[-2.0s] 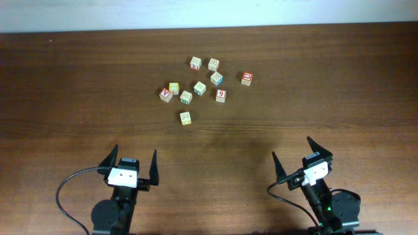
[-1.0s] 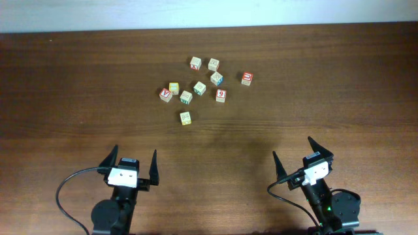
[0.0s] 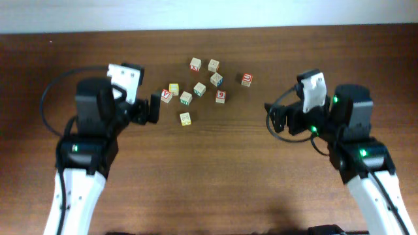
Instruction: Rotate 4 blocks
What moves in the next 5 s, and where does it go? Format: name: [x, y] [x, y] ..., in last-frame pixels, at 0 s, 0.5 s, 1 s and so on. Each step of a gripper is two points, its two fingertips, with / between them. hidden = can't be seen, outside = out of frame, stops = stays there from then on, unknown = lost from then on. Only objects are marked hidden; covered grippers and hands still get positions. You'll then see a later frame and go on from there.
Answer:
red 9 block: [221, 96] [225, 102] [230, 108] [234, 114] [238, 129] hidden [238, 129] [242, 130] stops
yellow-edged wooden block: [185, 118] [185, 118] [185, 118] [185, 118] [185, 118] [185, 118] [221, 122] [227, 128] stops
red U block: [247, 78] hidden hidden hidden hidden [247, 78] [247, 78] hidden [247, 79] [255, 114] [255, 128]
robot's left gripper: [121, 85]/[158, 94] [143, 52]/[175, 62] [94, 79]/[127, 72] stops
robot's right gripper: [267, 106]/[296, 93] [252, 71]/[278, 61] [212, 91]/[226, 92] [232, 108]/[235, 108] [225, 123]/[242, 122] [179, 116]/[194, 112] [219, 119]/[224, 119] [221, 121]/[235, 121] [243, 69]/[258, 72] [253, 112]/[262, 112] [253, 124]/[261, 123]

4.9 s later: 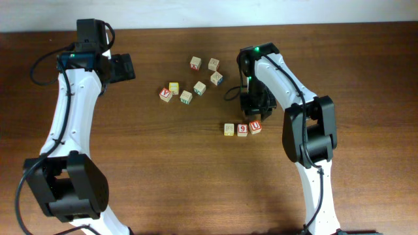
blue-sided wooden block: [216, 78] [216, 78] [218, 100] [220, 115] [222, 122] [223, 129] [226, 131] [224, 131] stops
robot's right gripper: [251, 121]/[260, 121] [204, 71]/[221, 71] [215, 77]/[220, 78] [211, 124]/[215, 123] [205, 116]/[217, 115] [212, 131]/[212, 131] [238, 102]/[239, 102] [261, 129]/[261, 129] [253, 143]/[253, 143] [251, 137]/[251, 137] [251, 119]/[251, 119]

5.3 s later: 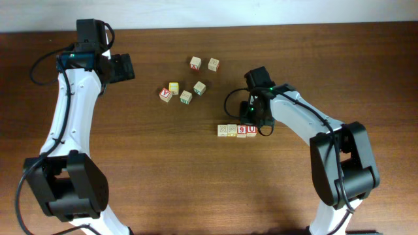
red 9 block: [241, 131] [237, 131] [236, 131] [234, 132] [233, 132] [233, 132] [233, 132] [231, 132] [231, 132] [231, 132] [226, 130]
yellow-edged wooden block: [232, 131] [227, 131] [226, 131] [225, 131] [223, 131] [224, 131] [224, 131] [222, 131] [222, 130] [222, 130] [217, 129]
red U block: [251, 131] [246, 131] [245, 131] [244, 132] [242, 133] [243, 133] [243, 133] [241, 133] [241, 133] [241, 133] [236, 131]
blue-sided wooden block: [222, 131] [218, 131] [217, 131] [215, 131] [214, 131] [214, 131] [214, 131] [212, 130] [212, 130] [213, 130] [207, 129]
robot's left gripper: [94, 77]/[126, 70] [94, 77]/[127, 70] [101, 73]/[133, 66] [103, 73]/[134, 66] [104, 73]/[135, 66] [196, 123]/[196, 123] [209, 128]/[209, 128] [210, 128]/[210, 128] [208, 128]/[208, 128] [211, 129]/[211, 129] [206, 128]/[206, 128]
robot's right gripper: [248, 121]/[248, 121] [254, 128]/[254, 128] [242, 115]/[242, 115] [241, 123]/[241, 123] [252, 131]/[252, 131] [252, 131]/[252, 131] [250, 132]/[250, 132] [248, 133]/[248, 134] [247, 132]/[247, 132] [249, 136]/[249, 136] [242, 129]/[242, 129]

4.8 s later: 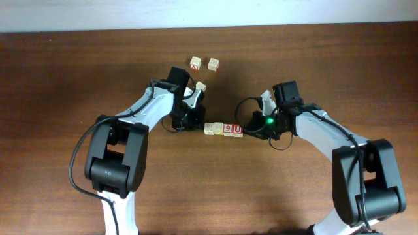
red 9 block: [228, 130] [223, 130] [227, 134] [229, 134] [229, 135] [227, 134] [219, 129] [213, 124] [211, 124] stops
yellow-edged wooden block: [219, 129] [214, 129] [218, 131] [219, 132] [219, 132] [217, 131] [211, 128] stops
red U block: [238, 131] [233, 131] [236, 135] [238, 137] [238, 138] [236, 137] [228, 130] [219, 123] [213, 121] [209, 119] [209, 119]
robot's left gripper: [207, 128]/[207, 128] [203, 129]/[203, 129] [203, 129]/[203, 129] [206, 129]/[206, 129] [206, 128]/[206, 128] [206, 127]/[206, 127] [200, 126]/[200, 126] [198, 126]/[198, 126] [176, 118]/[176, 118] [164, 113]/[164, 113] [136, 99]/[144, 98]
robot's right gripper: [243, 132]/[244, 132] [238, 130]/[238, 130] [244, 138]/[244, 138] [247, 135]/[247, 135] [247, 141]/[248, 141] [244, 136]/[244, 136] [233, 128]/[233, 128] [224, 120]/[224, 120] [212, 117]/[212, 117] [211, 115]/[211, 115] [250, 115]/[256, 114]

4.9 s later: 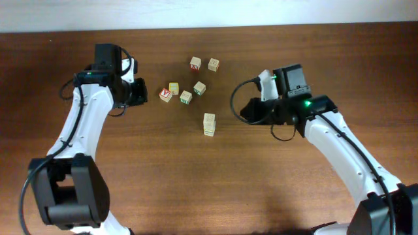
robot's left gripper: [140, 98]/[144, 97] [102, 84]/[138, 80] [102, 84]/[137, 80] [102, 84]/[137, 80] [102, 84]/[137, 80] [102, 84]/[137, 80] [102, 84]/[138, 80] [96, 108]/[134, 107] [96, 133]/[134, 130] [101, 148]/[138, 144] [103, 149]/[140, 147]
robot's right gripper: [242, 113]/[244, 113] [268, 112]/[295, 106] [275, 114]/[311, 107] [295, 114]/[332, 110] [295, 134]/[331, 129] [289, 144]/[323, 139] stops

